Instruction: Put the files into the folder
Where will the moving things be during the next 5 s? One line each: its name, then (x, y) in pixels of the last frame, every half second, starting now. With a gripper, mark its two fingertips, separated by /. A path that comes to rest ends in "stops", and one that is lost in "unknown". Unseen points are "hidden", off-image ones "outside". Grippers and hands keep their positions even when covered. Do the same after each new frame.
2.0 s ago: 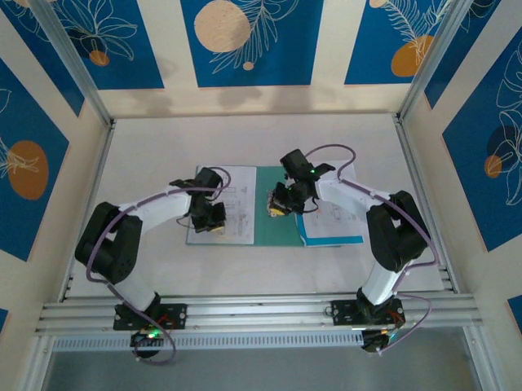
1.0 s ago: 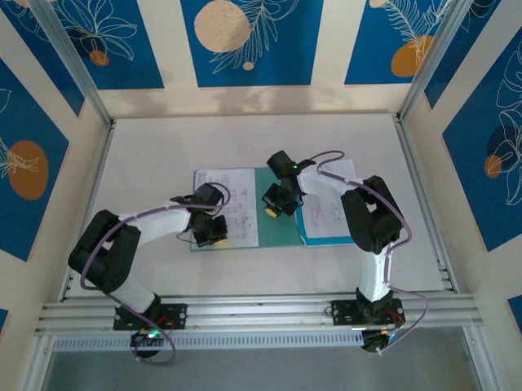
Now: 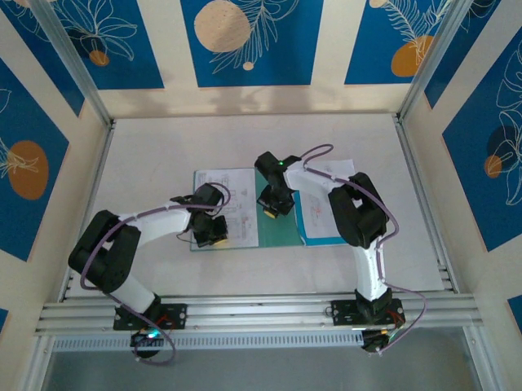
robot's right gripper: (272, 214)/(272, 214) (273, 214)/(274, 215) (275, 215)/(275, 215) (276, 214)/(276, 215) (278, 197)/(279, 197) (259, 193)/(275, 206) (249, 175)/(261, 189) (262, 183)/(276, 201) (253, 188)/(267, 209) (249, 166)/(261, 186) (259, 152)/(272, 171)

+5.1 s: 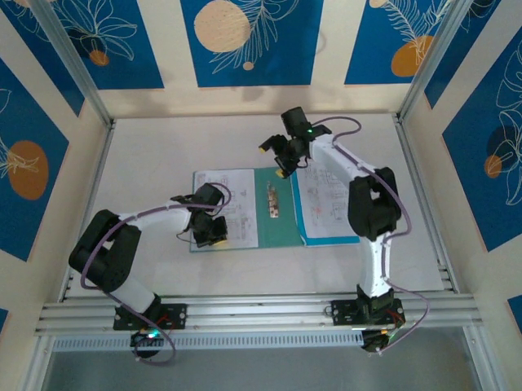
white printed sheet: (331, 198) (331, 198) (331, 198) (331, 198) (327, 198) (323, 199) (316, 199) (312, 201) stops
blue booklet: (327, 204) (327, 204) (327, 204) (327, 204) (323, 205) (318, 205) (311, 206) (306, 207) stops
robot's right gripper: (263, 153)/(276, 171) (298, 225)/(310, 229) (299, 238)/(308, 238) (297, 233)/(303, 232) (300, 234)/(300, 234) (290, 231)/(290, 230) (278, 230)/(279, 230) (273, 233)/(274, 233) (267, 237)/(280, 229) (295, 203)/(307, 208) (301, 222)/(311, 229)

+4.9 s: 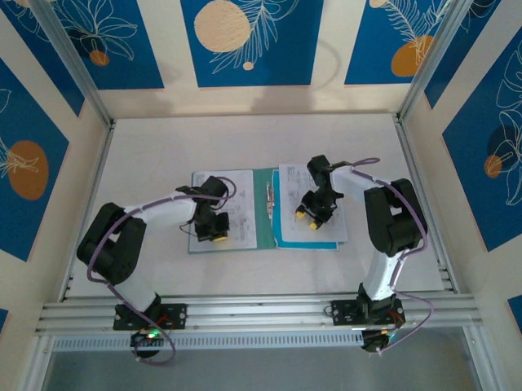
robot's left gripper: (223, 238)/(223, 238) (224, 238)/(224, 238) (232, 230)/(236, 229) (266, 235)/(275, 234) (270, 241)/(279, 241) (272, 243)/(277, 243) (278, 241)/(278, 241) (281, 242)/(281, 242) (284, 238)/(284, 238) (278, 241)/(287, 236) (266, 234)/(273, 231)
robot's right gripper: (301, 218)/(310, 225) (298, 227)/(307, 234) (295, 224)/(303, 231) (295, 225)/(303, 231) (295, 224)/(302, 231) (295, 224)/(302, 231) (294, 218)/(306, 230) (316, 195)/(329, 208) (335, 197)/(346, 209) (342, 186)/(342, 187) (337, 184)/(338, 184)

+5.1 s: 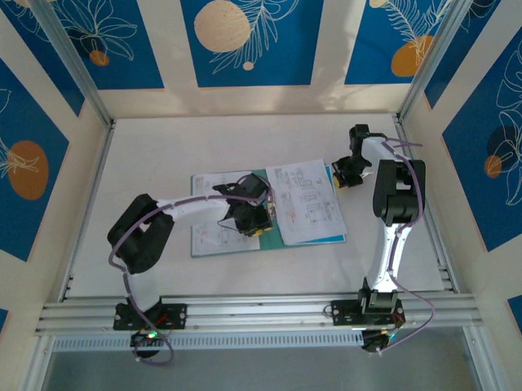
robot's left gripper: (262, 231)/(268, 228) (257, 229)/(262, 227) (256, 231)/(261, 229) (262, 233)/(270, 230) (277, 233)/(285, 230) (278, 236)/(286, 232) (278, 236)/(286, 233) (280, 239)/(286, 236) (278, 239)/(283, 237) stops
robot's right gripper: (336, 184)/(337, 184) (331, 184)/(331, 185) (331, 180)/(333, 184) (325, 196)/(329, 205) (310, 213)/(314, 221) (310, 224)/(315, 232) (311, 229)/(316, 237) stops

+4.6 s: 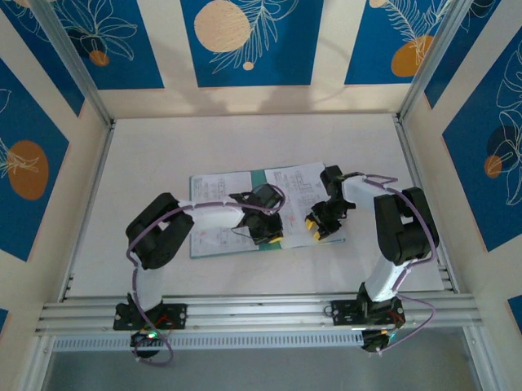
robot's left gripper: (279, 239)/(280, 239) (279, 239)/(279, 239) (275, 236)/(280, 234) (270, 237)/(275, 235) (250, 229)/(254, 227) (238, 233)/(241, 232) (237, 234)/(240, 233) (233, 241)/(235, 240) stops
robot's right gripper: (309, 229)/(315, 236) (308, 229)/(314, 236) (308, 229)/(314, 236) (304, 218)/(310, 226) (298, 214)/(303, 221) (292, 219)/(296, 224) (290, 215)/(296, 222) (274, 182)/(277, 184) (267, 176)/(267, 176) (266, 179)/(267, 180) (265, 180)/(266, 181)

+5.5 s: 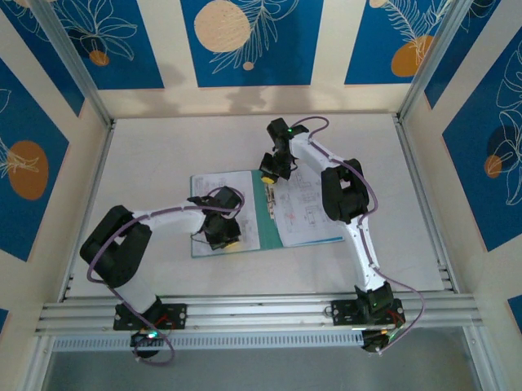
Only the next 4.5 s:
green folder with metal clip: (265, 209) (266, 209) (266, 208) (267, 207) (270, 206) (273, 203) stops
white printed sheet: (303, 204) (304, 203) (305, 203) (306, 202) (309, 199) (312, 196) stops
blue booklet: (304, 204) (305, 204) (305, 203) (307, 202) (310, 200) (313, 197) stops
robot's left gripper: (232, 243)/(233, 242) (232, 243)/(233, 242) (233, 242)/(235, 241) (234, 242)/(235, 241) (239, 240)/(240, 239) (245, 238)/(246, 238) stops
robot's right gripper: (265, 181)/(265, 182) (264, 181)/(265, 181) (265, 190)/(266, 191) (275, 203)/(281, 207) (268, 199)/(275, 210) (274, 194)/(279, 205) (278, 195)/(281, 203) stops

